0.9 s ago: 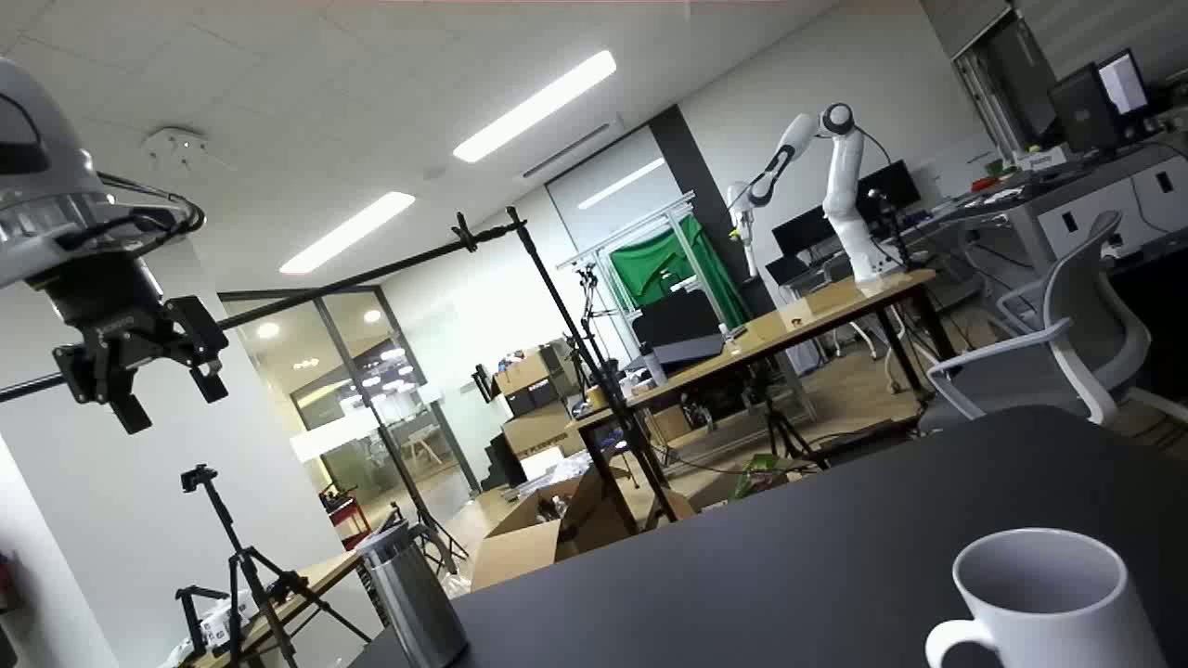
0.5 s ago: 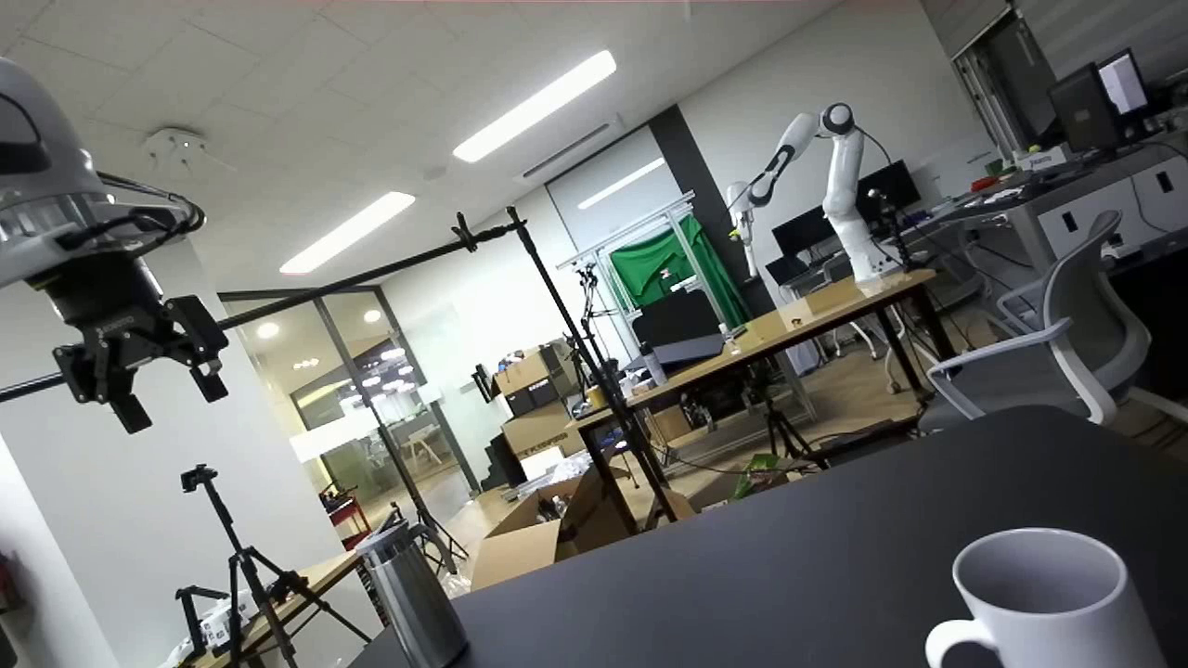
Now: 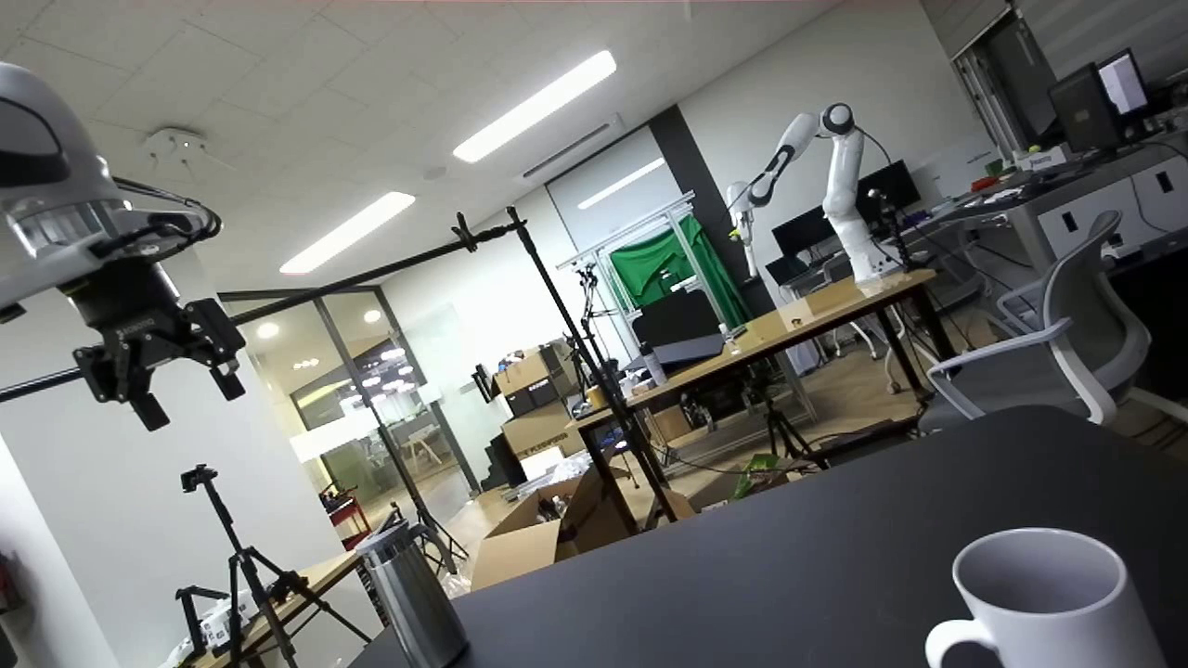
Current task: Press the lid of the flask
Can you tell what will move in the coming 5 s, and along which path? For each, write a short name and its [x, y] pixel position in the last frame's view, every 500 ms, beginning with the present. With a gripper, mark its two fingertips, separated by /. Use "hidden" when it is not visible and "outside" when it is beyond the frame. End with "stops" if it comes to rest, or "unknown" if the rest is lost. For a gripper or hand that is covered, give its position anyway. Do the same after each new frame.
gripper: [237, 398]/[165, 426] [323, 410]/[273, 429] [349, 433]/[332, 439] [342, 456]/[342, 456] [361, 477]/[360, 477] [378, 497]/[377, 497] [391, 517]/[391, 517] [395, 530]/[395, 530] [383, 512]/[382, 512] [367, 484]/[367, 484] [386, 503]/[386, 503]

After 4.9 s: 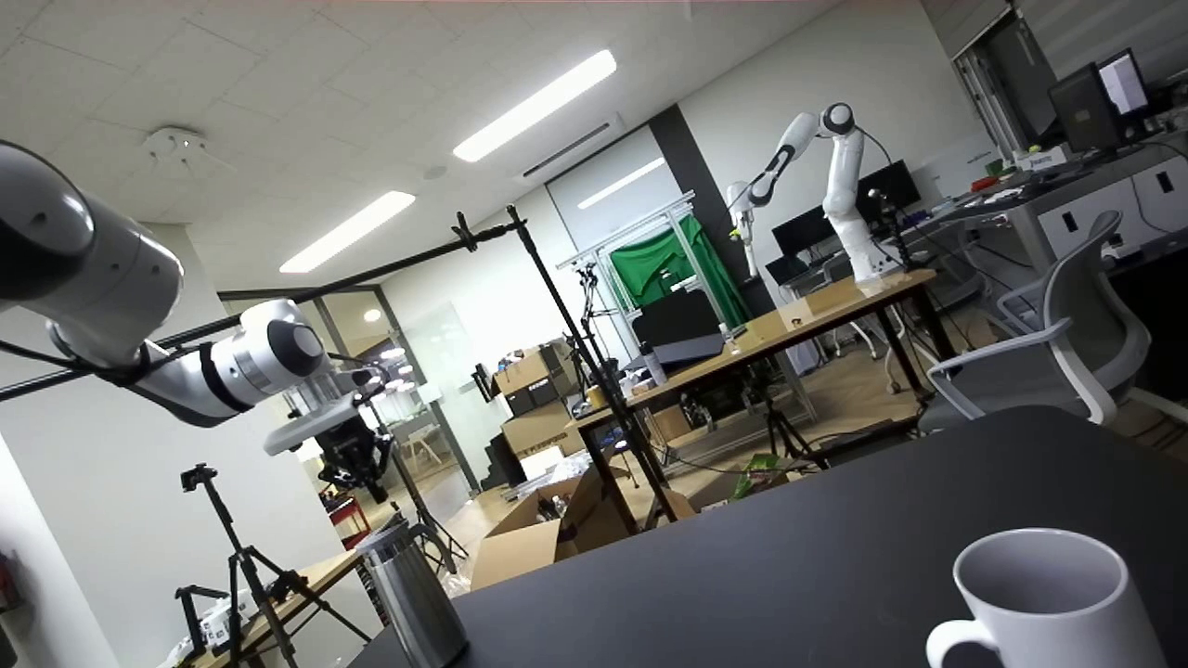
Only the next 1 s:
gripper: [383, 500]/[383, 500] [403, 520]/[402, 520] [406, 518]/[405, 518]

